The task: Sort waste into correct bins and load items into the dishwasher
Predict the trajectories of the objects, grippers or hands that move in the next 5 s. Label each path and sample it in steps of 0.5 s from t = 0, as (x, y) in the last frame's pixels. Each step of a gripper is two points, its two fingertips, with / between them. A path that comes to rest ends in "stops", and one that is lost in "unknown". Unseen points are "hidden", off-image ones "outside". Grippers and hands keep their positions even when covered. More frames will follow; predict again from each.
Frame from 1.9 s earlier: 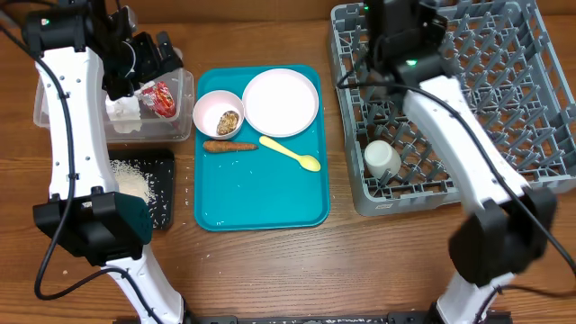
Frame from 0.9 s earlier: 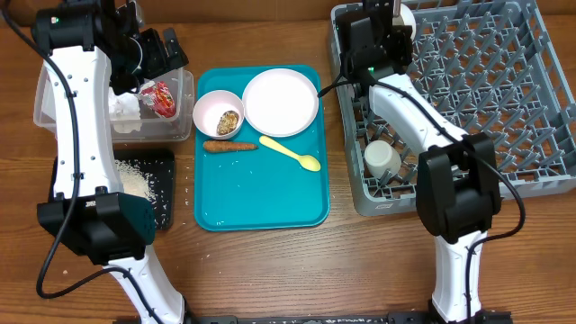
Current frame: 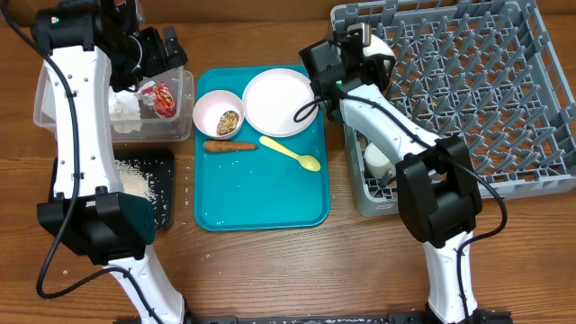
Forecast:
white bowl: (374, 55) (371, 60) (367, 64) (363, 69) stops
pink bowl: (218, 114) (218, 114) (218, 114) (218, 114) (218, 114) (218, 114) hidden (212, 103) (181, 126) (148, 154) (135, 170)
carrot: (229, 146) (229, 146) (229, 146) (229, 146) (229, 146) (229, 146) (230, 152) (233, 172) (236, 180) stops
robot's left gripper: (145, 78)/(186, 59) (144, 79)/(185, 60) (155, 85)/(199, 76) (226, 121)/(258, 132) (236, 120)/(254, 131) (240, 128)/(248, 133) (243, 132)/(243, 132) (237, 106)/(238, 106) (189, 106)/(189, 106) (157, 147)/(158, 147) (125, 168)/(125, 168)
robot's right gripper: (382, 66)/(394, 64) (340, 74)/(361, 68) (319, 56)/(352, 52) (367, 73)/(394, 75) (379, 79)/(404, 82) stops

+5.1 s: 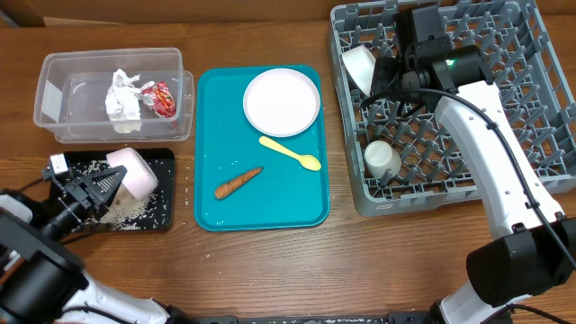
pink bowl: (132, 173) (137, 169) (136, 153) (224, 141) (273, 154) (277, 169) (276, 170) (276, 170) (276, 170) (280, 158) (310, 105)
robot's left gripper: (125, 167)/(125, 167) (123, 165)/(123, 165) (131, 150)/(131, 150) (236, 126)/(236, 126) (297, 169)/(298, 170) (277, 173)/(297, 188) (192, 97)/(237, 94) (171, 99)/(215, 89) (169, 99)/(213, 89) stops
robot's right gripper: (377, 83)/(402, 86) (377, 82)/(402, 85) (377, 83)/(402, 86) (377, 83)/(403, 86) (377, 83)/(403, 86) (371, 83)/(397, 86) (304, 115)/(328, 113) (289, 152)/(310, 145) (293, 163)/(307, 158) (301, 166)/(301, 166) (379, 72)/(379, 72)

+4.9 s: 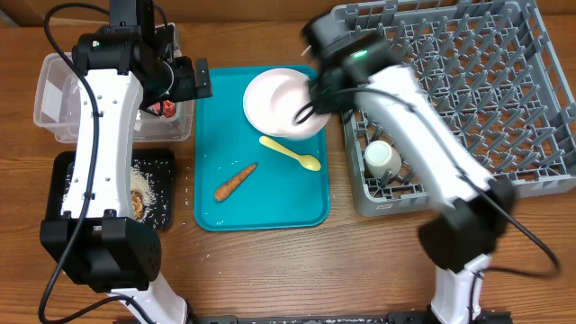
pink bowl: (300, 111) (354, 80) (408, 50) (450, 27) (444, 34) (431, 40) (418, 50) hidden hidden hidden hidden
robot's left gripper: (166, 97)/(210, 87) (165, 91)/(210, 82) (165, 88)/(210, 78) (165, 87)/(210, 78) (165, 85)/(209, 76) (165, 85)/(209, 76) (165, 83)/(209, 75) (165, 83)/(209, 75) (156, 88)/(205, 81) (186, 150)/(232, 154) (218, 179)/(252, 190)
robot's right gripper: (341, 94)/(341, 94) (468, 28)/(469, 28) (466, 28)/(466, 28) (460, 34)/(460, 34) (457, 42)/(457, 42) (441, 48)/(442, 48) (420, 58)/(428, 56) (387, 62)/(412, 55) (344, 43)/(388, 38) (300, 72)/(338, 68) (308, 74)/(346, 71)

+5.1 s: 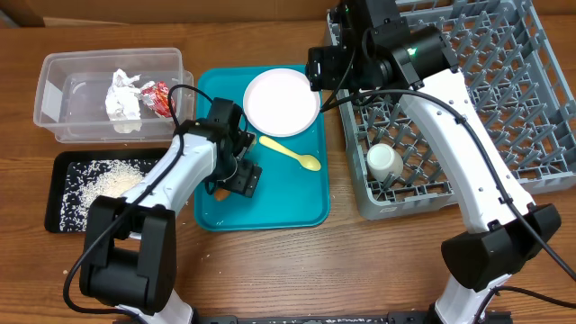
carrot: (235, 182) (231, 185) (192, 190) (152, 194) (144, 191) (159, 183) stops
pale pink plate: (281, 103) (281, 103) (281, 103) (281, 103) (281, 103) (281, 103) (281, 102) (277, 104) (263, 111) (282, 67) (409, 17)
robot's left gripper: (219, 178)/(251, 188) (231, 190)/(237, 192) (208, 159)/(216, 159) (133, 176)/(141, 173) (129, 200)/(151, 184) (117, 170)/(147, 151) (156, 111)/(198, 105) (148, 110)/(191, 100) (147, 108)/(191, 98) (146, 105)/(192, 95) (146, 104)/(192, 92)
robot's right gripper: (308, 74)/(347, 71) (309, 74)/(347, 71) (309, 75)/(347, 72) (309, 75)/(347, 72) (310, 77)/(348, 74) (300, 67)/(334, 67) (289, 112)/(308, 116) (299, 130)/(311, 134) (300, 128)/(300, 128) (318, 64)/(318, 64) (491, 17)/(491, 17)

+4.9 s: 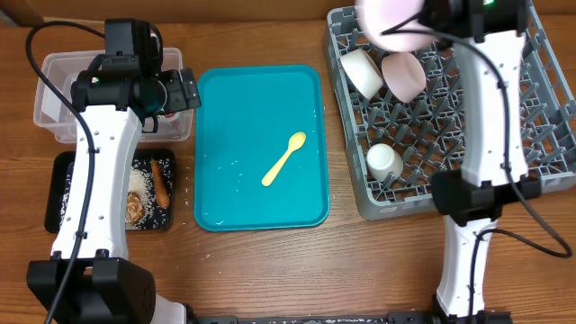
pale pink plate: (397, 13) (486, 43) (476, 43) (466, 52) (462, 56) stops
robot's right gripper: (469, 17)/(469, 17) (525, 47)/(525, 47) (512, 52)/(512, 52) (505, 53)/(510, 54) (483, 49)/(522, 60) (380, 36)/(419, 43) (285, 143)/(305, 147) (291, 153)/(304, 159) (284, 141)/(298, 149) (282, 140)/(283, 141) (299, 144)/(300, 144)

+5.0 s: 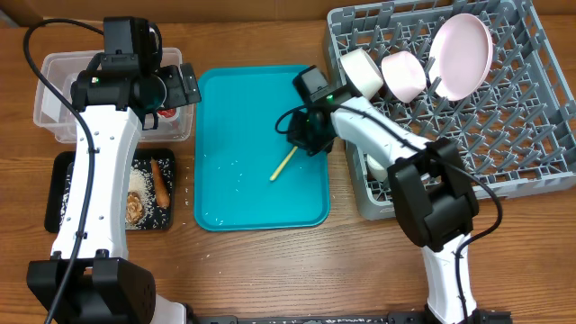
yellow spoon: (291, 154) (308, 121) (428, 108) (434, 141) (433, 146) stops
robot's right gripper: (299, 144)/(300, 144) (324, 100)/(324, 100) (450, 98)/(450, 99) (455, 124)/(462, 132) (452, 98)/(474, 120) (503, 97)/(551, 140) (526, 115)/outside (482, 143)/(526, 163) (445, 173)/(483, 184) stops

